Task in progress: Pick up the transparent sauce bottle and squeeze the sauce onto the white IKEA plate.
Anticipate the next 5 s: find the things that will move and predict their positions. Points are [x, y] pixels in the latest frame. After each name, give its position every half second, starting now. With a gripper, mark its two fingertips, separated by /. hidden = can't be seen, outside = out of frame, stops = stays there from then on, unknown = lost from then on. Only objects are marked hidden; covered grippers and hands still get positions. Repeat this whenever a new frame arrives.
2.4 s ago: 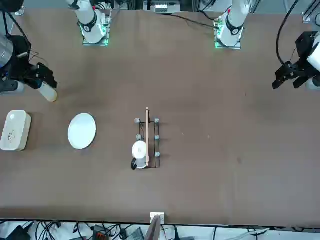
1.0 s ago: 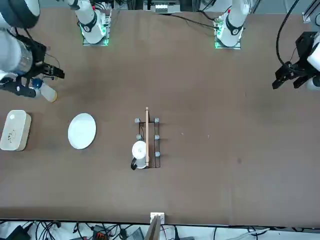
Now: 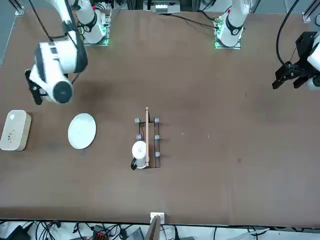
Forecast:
transparent sauce bottle with blue cap: hidden hidden [45, 91] [44, 90] [43, 90] [43, 89] [44, 87] [44, 87] [43, 90] [51, 96] [62, 103]
left gripper: [66, 83]/[50, 96] [61, 84]/[46, 98] [55, 85]/[41, 101] [51, 84]/[37, 101] [47, 83]/[35, 98] [45, 81]/[35, 95] [44, 78]/[35, 91] [43, 79]/[36, 89] [41, 82]/[35, 91] [49, 89]/[44, 99] [59, 97]/[58, 107]

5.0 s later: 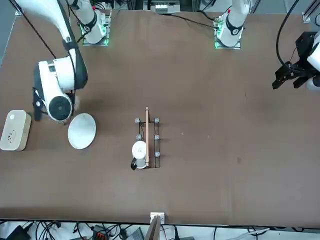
transparent sauce bottle with blue cap: [62, 103] [80, 110] [89, 112] [93, 121] [90, 125] [86, 127] [87, 127] [91, 118] [89, 111] [82, 107] [76, 111]
left gripper: [59, 97]/[58, 107] [77, 106]/[79, 117] [84, 107]/[89, 119] [89, 116]/[93, 128] [86, 118]/[91, 132] [82, 120]/[89, 135] [83, 121]/[91, 134] [86, 112]/[94, 125] [84, 104]/[92, 117] [76, 102]/[85, 115] [70, 107]/[79, 120]

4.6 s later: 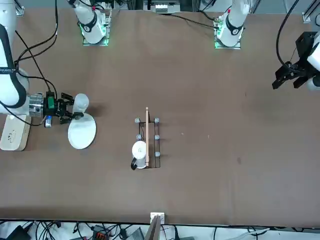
transparent sauce bottle with blue cap: [79, 107] [75, 113] [80, 124] [88, 127] [87, 122] [78, 111] [71, 104] [61, 98] [48, 96] [41, 91] [36, 85]
left gripper: [74, 102]/[82, 115] [69, 109]/[78, 122] [76, 119]/[84, 132] [84, 121]/[91, 135] [83, 116]/[91, 130] [72, 106]/[81, 120] [66, 99]/[75, 112] [58, 94]/[63, 106] [46, 91]/[48, 102] [39, 85]/[38, 95] [35, 78]/[31, 88]

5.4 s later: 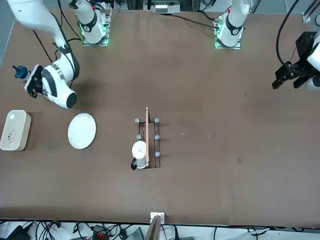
transparent sauce bottle with blue cap: [33, 81] [35, 80] [37, 79] [39, 79] [39, 79] [40, 78] [40, 77] stops
left gripper: [31, 74]/[25, 82] [34, 72]/[27, 81] [37, 71]/[30, 79] [38, 71]/[32, 79] [39, 71]/[32, 79] [39, 70]/[33, 79] [40, 68]/[33, 79] [41, 66]/[33, 80] [41, 66]/[33, 80] [44, 65]/[36, 80] [46, 66]/[39, 81]

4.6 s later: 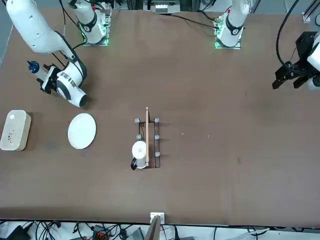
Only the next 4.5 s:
left gripper: [45, 65]/[37, 79] [46, 66]/[39, 81] [54, 78]/[45, 93] [63, 89]/[51, 104] [69, 96]/[57, 110] [73, 100]/[63, 113] [76, 103]/[68, 116] [76, 103]/[69, 114] [63, 91]/[57, 95] [59, 79]/[42, 81]

